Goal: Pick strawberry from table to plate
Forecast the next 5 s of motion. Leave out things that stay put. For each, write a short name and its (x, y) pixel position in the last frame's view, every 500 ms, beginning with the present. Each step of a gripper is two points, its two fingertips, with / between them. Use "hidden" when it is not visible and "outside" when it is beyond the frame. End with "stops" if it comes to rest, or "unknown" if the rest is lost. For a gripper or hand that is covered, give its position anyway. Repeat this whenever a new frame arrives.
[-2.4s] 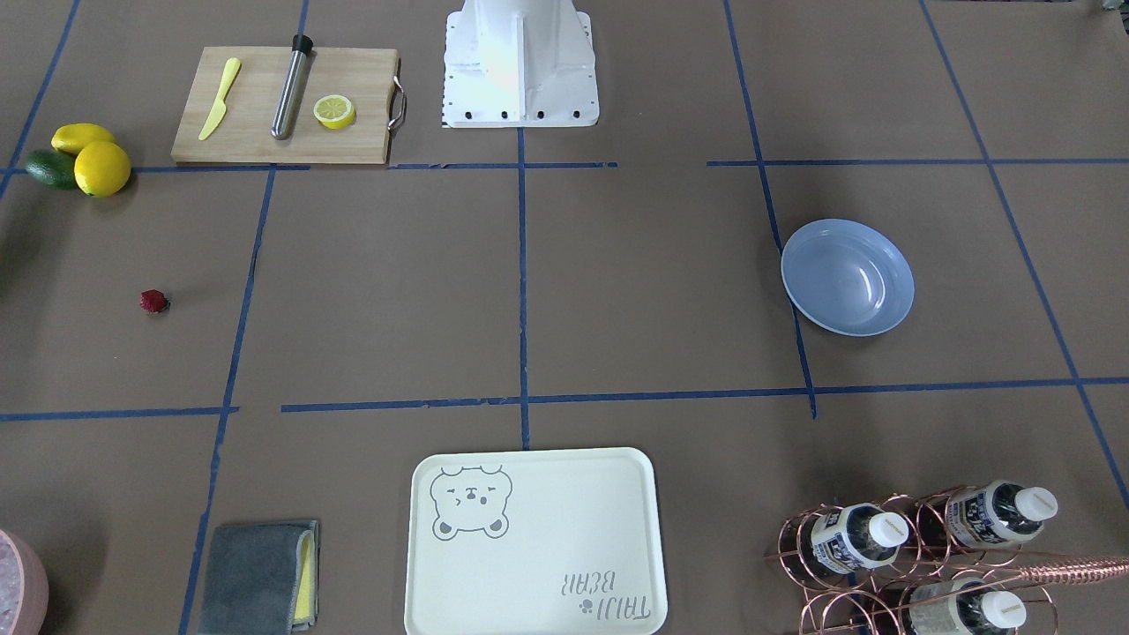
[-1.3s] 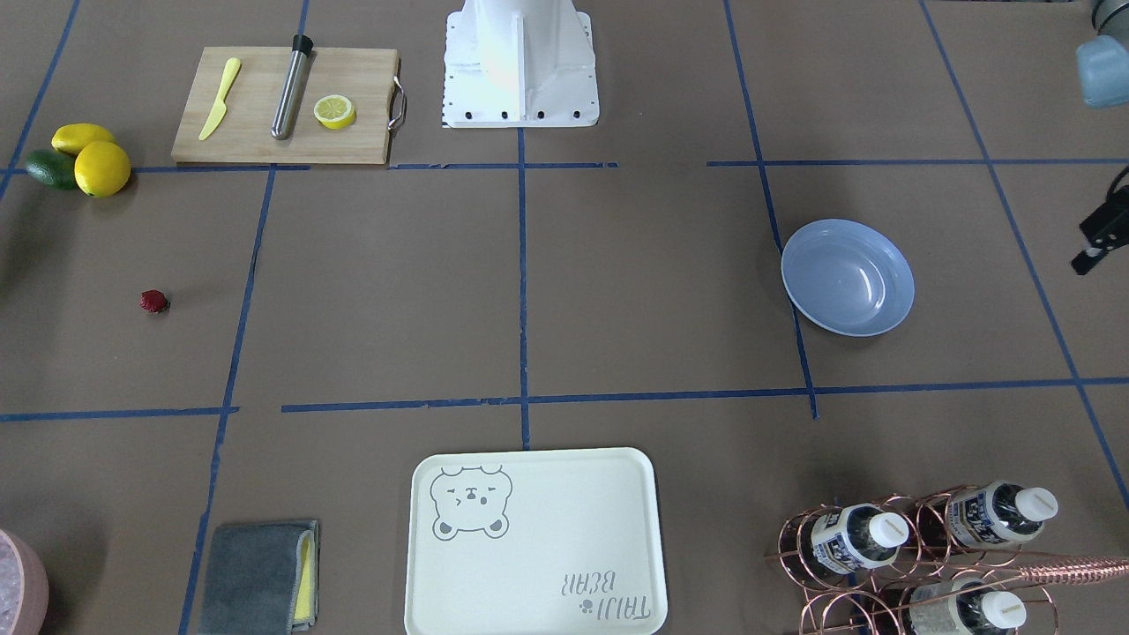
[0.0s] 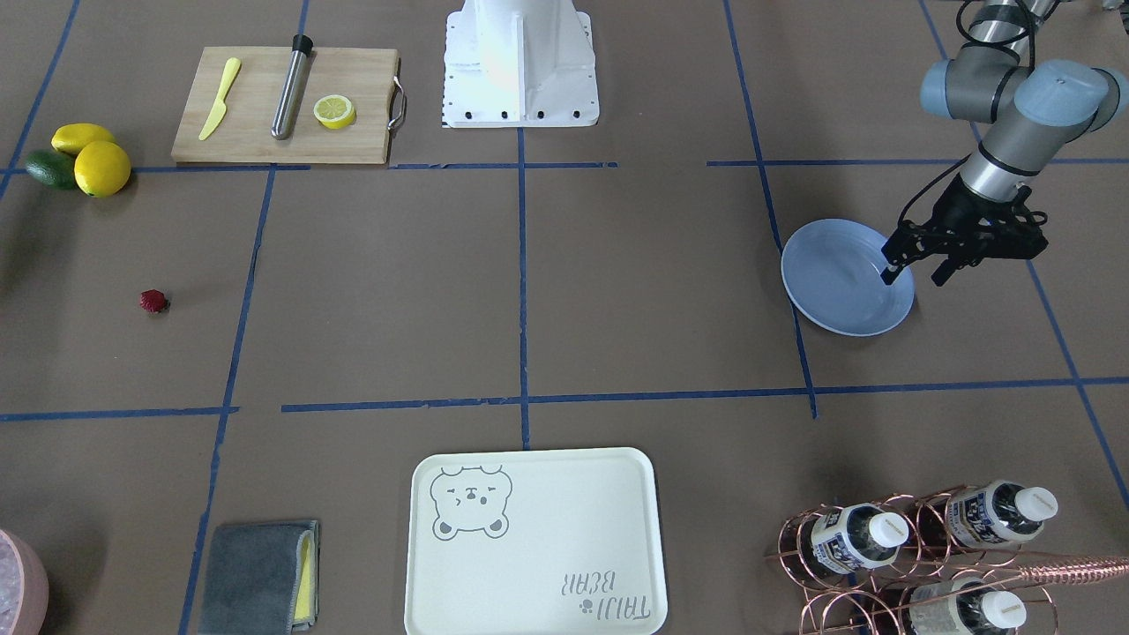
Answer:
blue plate: (847, 277) (841, 267) (835, 257) (784, 258) (686, 270) (567, 277) (523, 275) stops
robot's left gripper: (934, 283)/(886, 281) (913, 288)/(891, 286) (902, 282)/(897, 282) (901, 250)/(898, 250) (772, 272)/(769, 271) (620, 274)/(617, 274) (584, 266)/(581, 266) (584, 266)/(581, 266) (599, 261)/(568, 261) (657, 253)/(598, 252) (705, 258)/(644, 257)
robot's right gripper: outside outside outside outside outside outside outside (19, 261)/outside (104, 266)/(40, 268) (145, 275)/(80, 277) (175, 293)/(112, 296)

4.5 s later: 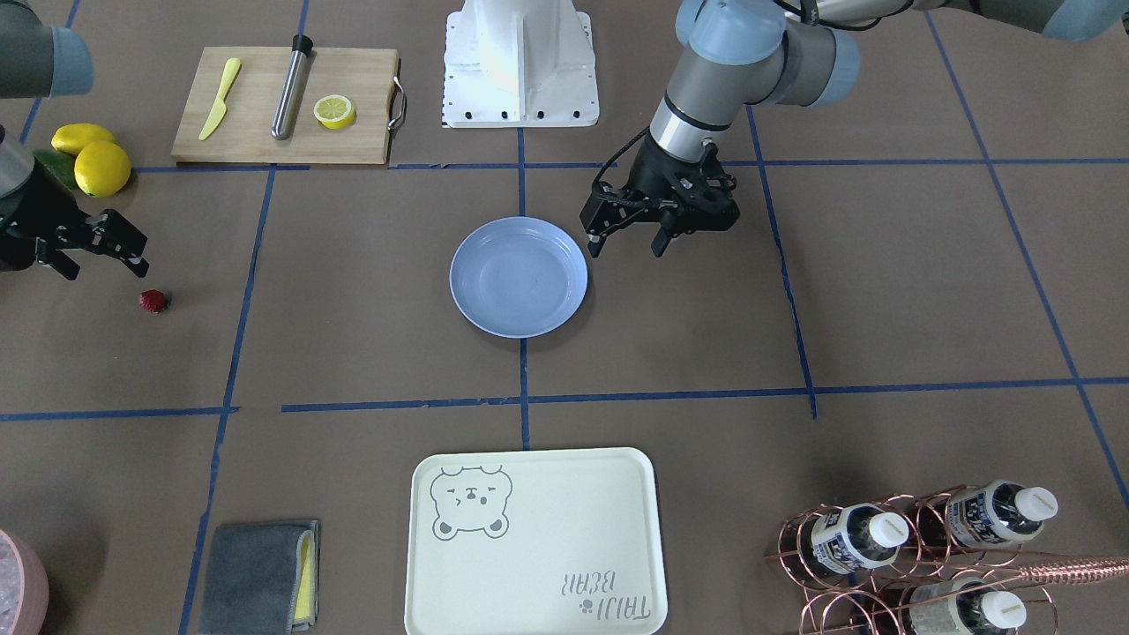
red strawberry: (153, 302) (153, 302) (152, 300) (150, 298) (183, 292) (276, 280) (368, 269) (449, 264) (503, 274) (525, 280) (529, 284)
robot's left gripper: (652, 252)/(593, 251) (703, 258)/(642, 257) (715, 260)/(653, 258) (716, 260)/(654, 259) (719, 260)/(657, 258) (786, 277)/(722, 274) (946, 297)/(873, 288) (1088, 305)/(1007, 294) (1127, 305)/(1045, 297) outside/(1049, 298) outside/(1068, 299)
robot's right gripper: (142, 273)/(77, 276) (174, 292)/(110, 294) (183, 304)/(126, 307) (169, 304)/(139, 306) (168, 294)/(146, 296) (219, 286)/(195, 290) (368, 267)/(345, 270) (477, 276)/(455, 279) (527, 282)/(506, 285) (544, 279)/(509, 284) (502, 257)/(432, 265)

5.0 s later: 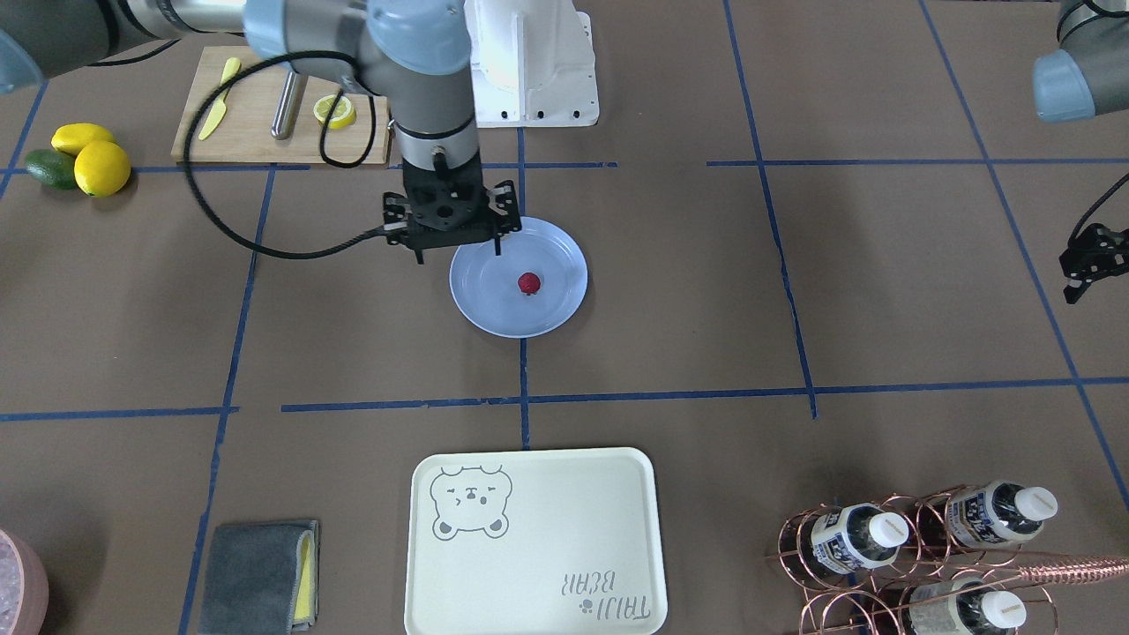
robot's left gripper: outside/(1071, 299) outside outside outside outside outside outside outside outside outside outside
robot's right gripper: (495, 256)/(425, 264) (240, 247)/(152, 263) (2, 237)/outside outside outside outside outside stops

